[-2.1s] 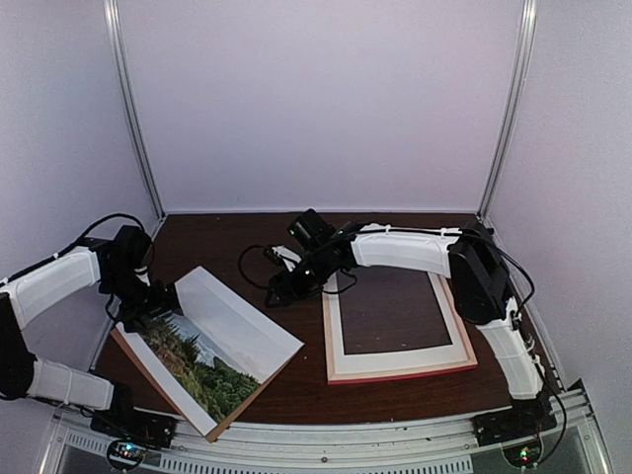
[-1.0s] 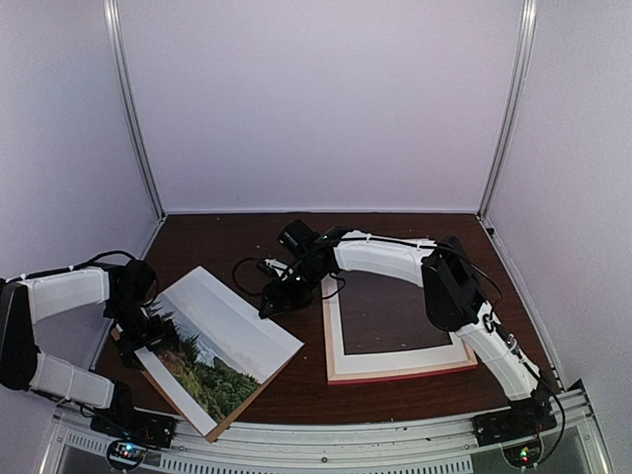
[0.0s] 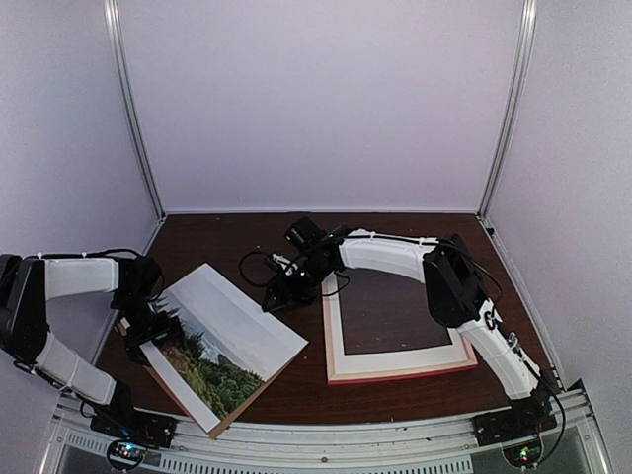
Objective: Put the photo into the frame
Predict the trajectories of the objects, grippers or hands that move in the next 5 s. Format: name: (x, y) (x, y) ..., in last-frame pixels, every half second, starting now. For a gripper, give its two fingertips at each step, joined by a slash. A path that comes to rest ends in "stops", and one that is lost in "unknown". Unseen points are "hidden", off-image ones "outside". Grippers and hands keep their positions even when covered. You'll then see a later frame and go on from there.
landscape photo: (209, 334) (227, 320) (247, 304) (250, 301) (255, 296) (278, 276) (336, 229) (388, 201) (342, 240) (320, 263) (320, 266)
brown backing board: (206, 339) (225, 324) (245, 310) stops
robot's left gripper: (152, 364)/(185, 348) (168, 344)/(200, 329) (186, 321)/(215, 306) (189, 312)/(217, 299) (191, 307)/(219, 294) (189, 300)/(218, 288) (200, 266)/(228, 251) (226, 254)/(252, 238) (243, 257)/(265, 236) (240, 269)/(255, 242) (249, 263)/(261, 237)
robot's right gripper: (267, 309)/(285, 308) (277, 302)/(293, 302) (291, 294)/(303, 295) (298, 291)/(304, 292) (301, 291)/(301, 291) (314, 254)/(314, 254) (383, 188)/(383, 187) (398, 185)/(398, 185) (329, 242)/(330, 242) (300, 269)/(300, 269) (289, 273)/(290, 272)

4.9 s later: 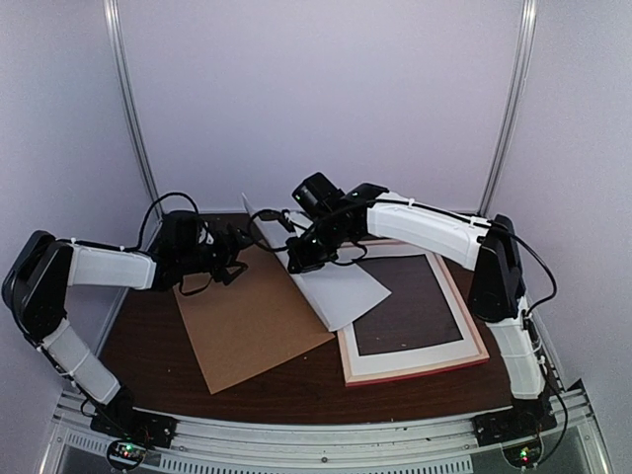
robot's left gripper: (246, 264)/(259, 238) (256, 257)/(267, 232) (264, 261)/(275, 241) (266, 267)/(275, 253) (269, 268)/(274, 260) (274, 273)/(275, 271) (280, 266)/(280, 266) (281, 259)/(281, 259) (274, 253)/(274, 253) (276, 246)/(276, 246) (277, 239)/(277, 239)
robot's right gripper: (291, 271)/(292, 270) (286, 278)/(287, 278) (283, 286)/(286, 286) (282, 286)/(285, 285) (278, 287)/(284, 286) (281, 289)/(298, 286) (330, 259)/(353, 256) (367, 243)/(393, 244) (358, 248)/(379, 251) (354, 248)/(372, 251) (352, 246)/(362, 250)

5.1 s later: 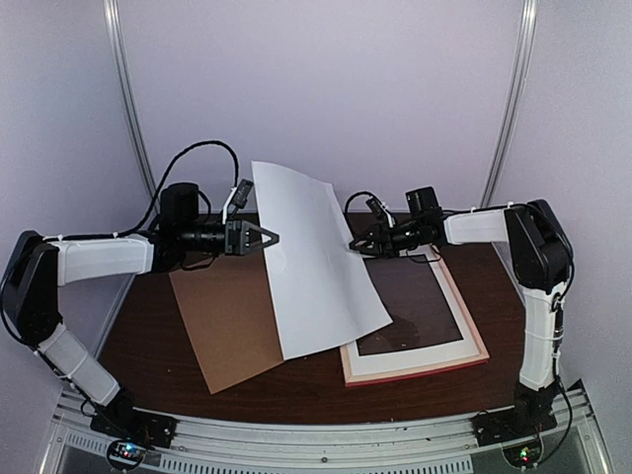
landscape photo: (315, 261) (316, 262) (317, 267) (321, 266) (324, 270) (323, 272) (324, 272) (327, 273) (328, 271) (324, 274) (317, 282)
robot's left gripper: (278, 239)/(278, 239) (277, 241)/(277, 241) (274, 243)/(274, 243) (279, 239)/(279, 239) (277, 249)/(277, 249) (277, 252)/(277, 252) (273, 254)/(275, 253) (278, 259)/(282, 257) (281, 254)/(281, 254) (283, 256)/(283, 256) (275, 261)/(275, 261)
robot's right gripper: (352, 246)/(360, 250) (360, 245)/(363, 249) (364, 250)/(366, 253) (365, 257)/(368, 259) (368, 250)/(368, 251) (371, 256)/(372, 256) (373, 258)/(373, 258) (375, 258)/(375, 258) (378, 260)/(378, 260) (392, 256)/(406, 264) (442, 276)/(464, 279)

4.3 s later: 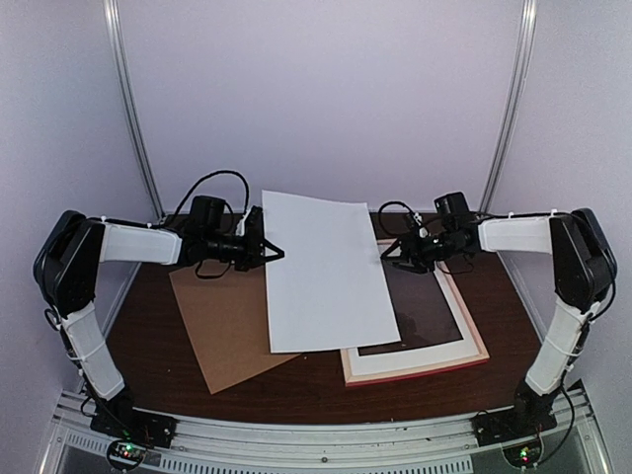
landscape photo: (326, 271) (319, 279) (313, 288) (310, 291) (314, 287) (320, 273) (323, 263) (336, 244) (379, 220) (417, 255) (388, 297)
brown backing board: (246, 306) (246, 306) (246, 306) (243, 306) (235, 305) (231, 305) stops
wooden picture frame: (395, 301) (395, 301) (395, 301) (390, 303) (378, 308) (372, 310) (373, 308) (374, 301) stops
robot's left gripper: (283, 255)/(283, 255) (277, 258)/(277, 258) (271, 269)/(271, 269) (270, 263)/(270, 263) (275, 260)/(275, 260) (290, 237)/(290, 237) (296, 228)/(296, 228) (319, 202)/(319, 202) (371, 184)/(371, 184) (381, 220)/(381, 220) (350, 274)/(350, 274)
robot's right gripper: (383, 256)/(394, 264) (438, 272)/(460, 276) (448, 287)/(463, 289) (447, 295)/(456, 296) (424, 298)/(439, 300) (428, 296)/(437, 297) (431, 299)/(437, 300) (432, 301)/(440, 303) (459, 264)/(476, 271) (484, 258)/(501, 267) (482, 260)/(498, 268)

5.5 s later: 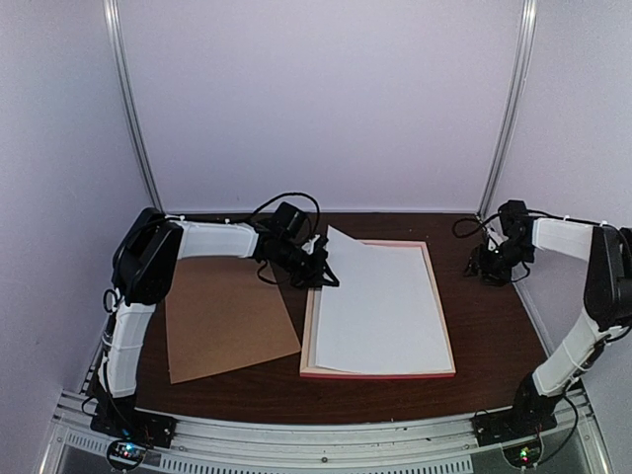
robot's left gripper: (337, 285)/(337, 285) (340, 275)/(340, 275) (341, 273)/(341, 273) (340, 274)/(340, 274) (335, 276)/(344, 272) (328, 281)/(343, 274) (318, 284)/(335, 278) (298, 274)/(319, 273) (220, 270)/(246, 266) (182, 294)/(213, 284) (160, 302)/(190, 288)
robot's right gripper: (463, 274)/(480, 281) (456, 277)/(472, 283) (453, 278)/(470, 285) (447, 279)/(465, 286) (446, 279)/(464, 286) (445, 279)/(463, 286) (443, 279)/(462, 285) (434, 282)/(454, 288) (365, 271)/(387, 270) (281, 288)/(306, 281) (272, 306)/(298, 299)

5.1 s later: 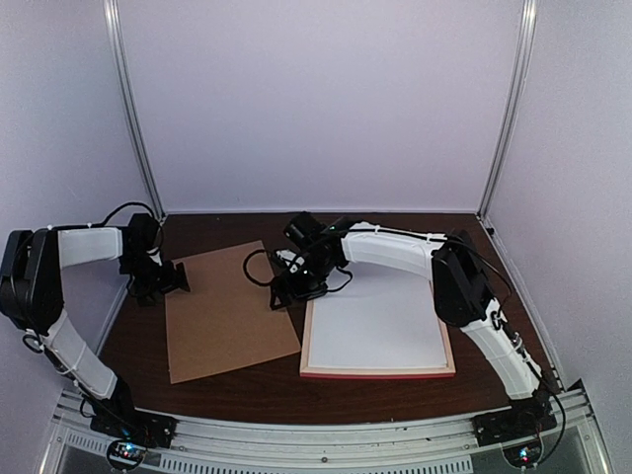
landscape photo: (374, 301) (388, 298) stops
brown backing board: (226, 305) (226, 305) (227, 305) (232, 303) (243, 298) (245, 284) (243, 275) (242, 268) (241, 262) (243, 251) (260, 221)
wooden picture frame: (374, 301) (388, 298) stops
robot's left gripper: (158, 303)/(188, 290) (156, 308)/(186, 296) (161, 313)/(188, 300) (175, 308)/(196, 293) (184, 303)/(199, 288) (194, 261)/(205, 248) (201, 258)/(211, 249) (200, 259)/(203, 256) (202, 254)/(202, 254) (201, 225)/(201, 225) (217, 205)/(217, 205)
robot's right gripper: (274, 307)/(300, 300) (288, 302)/(315, 295) (282, 302)/(308, 297) (276, 302)/(300, 299) (280, 299)/(304, 298) (283, 296)/(306, 297) (277, 295)/(299, 297) (277, 296)/(298, 297) (285, 294)/(308, 295) (356, 248)/(380, 251) (438, 275)/(461, 277)

